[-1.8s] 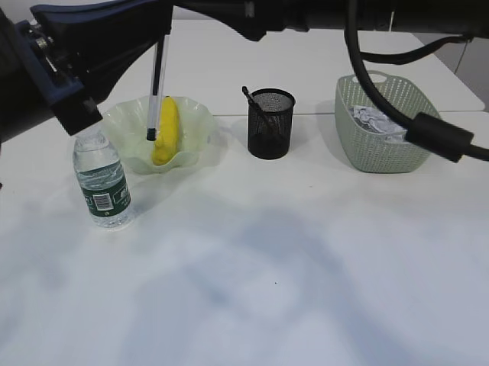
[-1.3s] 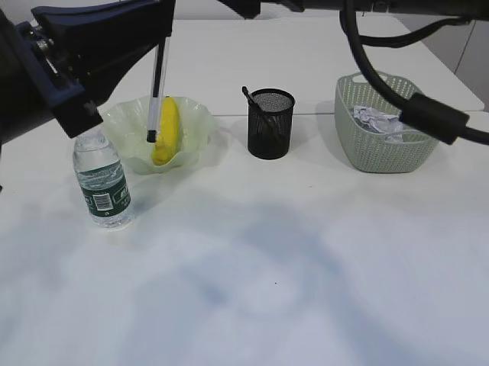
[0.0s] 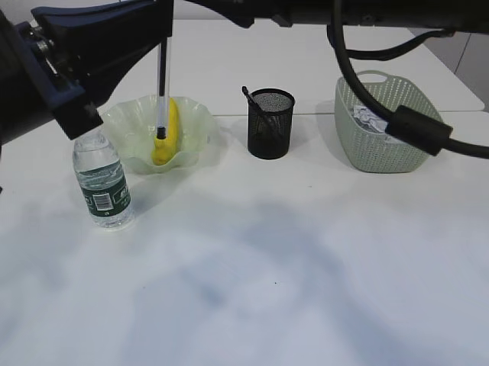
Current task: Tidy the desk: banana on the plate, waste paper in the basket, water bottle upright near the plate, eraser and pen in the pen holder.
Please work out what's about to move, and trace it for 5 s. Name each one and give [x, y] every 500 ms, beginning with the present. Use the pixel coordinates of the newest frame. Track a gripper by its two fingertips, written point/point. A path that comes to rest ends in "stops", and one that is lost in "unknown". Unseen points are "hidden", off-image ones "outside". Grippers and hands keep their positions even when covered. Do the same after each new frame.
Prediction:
clear pen with black grip: [164, 53] [166, 54] [167, 53] [187, 48] [247, 39] [303, 27] [279, 51] [262, 59] [266, 59] [266, 66] [264, 88]
robot's left gripper: [158, 13]/[159, 13] [161, 17]/[164, 18] [160, 19]/[177, 29] [151, 32]/[170, 44] [143, 35]/[163, 48] [143, 38]/[163, 50] [137, 53]/[158, 64] [134, 69]/[155, 79] [132, 74]/[153, 84] stops
robot's right gripper: outside outside outside outside outside outside [271, 9]/[276, 7] [254, 32]/[258, 30] [262, 28]/[265, 26] [257, 46]/[261, 44] [253, 46]/[265, 40]

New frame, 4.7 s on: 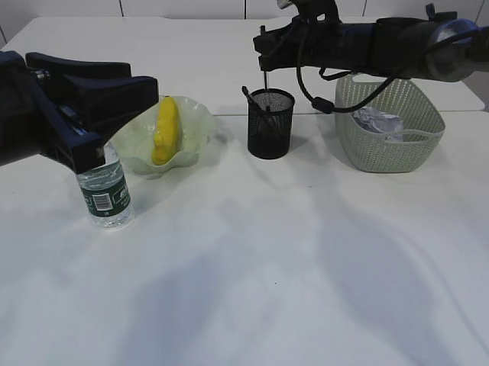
clear pen with black grip: [266, 70] [263, 102] [261, 116] stops
robot's left gripper: [132, 74]/[153, 85] [131, 73]/[152, 83] [100, 69]/[123, 79] [54, 63]/[79, 71] outside/[2, 65] outside outside stops
robot's right gripper: [256, 46]/[261, 43] [252, 46]/[266, 40] [249, 17]/[264, 12] [261, 16]/[276, 10] outside outside [434, 7]/outside outside outside stops

